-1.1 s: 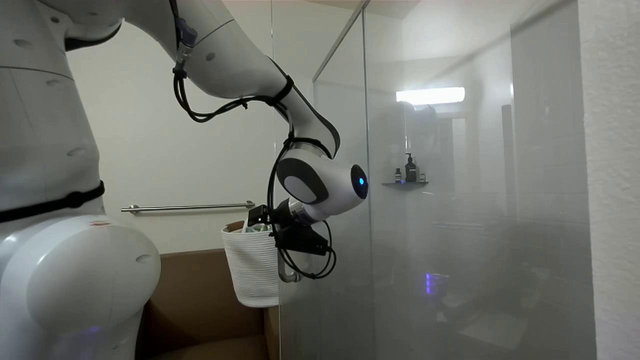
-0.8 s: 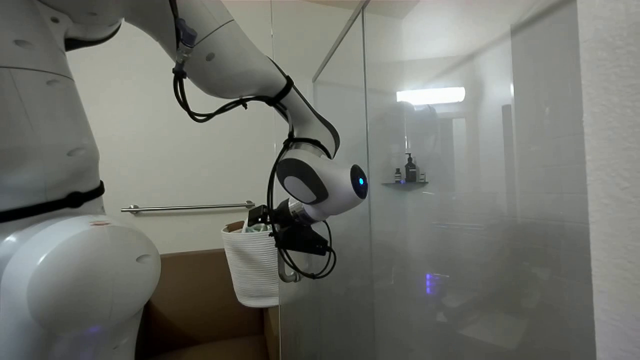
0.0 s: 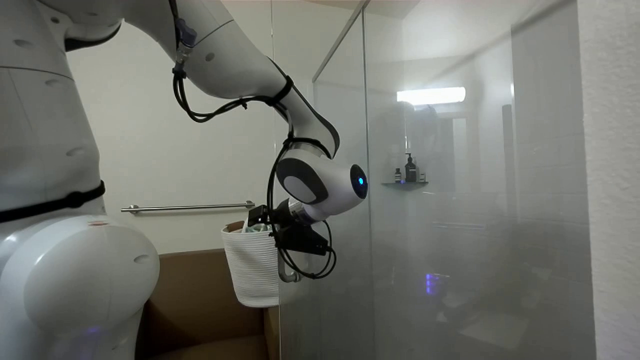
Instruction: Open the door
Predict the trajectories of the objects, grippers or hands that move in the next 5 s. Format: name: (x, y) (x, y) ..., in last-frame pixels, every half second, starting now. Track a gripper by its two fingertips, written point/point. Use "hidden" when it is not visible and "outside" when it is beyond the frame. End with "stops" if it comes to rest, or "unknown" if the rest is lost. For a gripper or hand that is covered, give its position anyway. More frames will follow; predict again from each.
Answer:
gripper: (276, 231)/(249, 224) (276, 231)/(249, 224) (276, 231)/(249, 224) (276, 231)/(249, 225) (277, 231)/(250, 225) (287, 236)/(259, 230) (297, 237)/(269, 231) (303, 231)/(274, 226) (293, 212)/(263, 207) (288, 202)/(257, 197) (288, 204)/(256, 201)

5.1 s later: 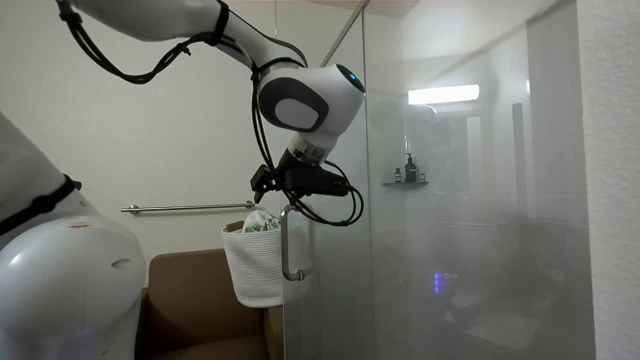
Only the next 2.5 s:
gripper: (289, 205)/(257, 202) (297, 196)/(264, 197) (306, 191)/(276, 198) (307, 192)/(279, 202) (303, 196)/(274, 205) (303, 196)/(275, 205)

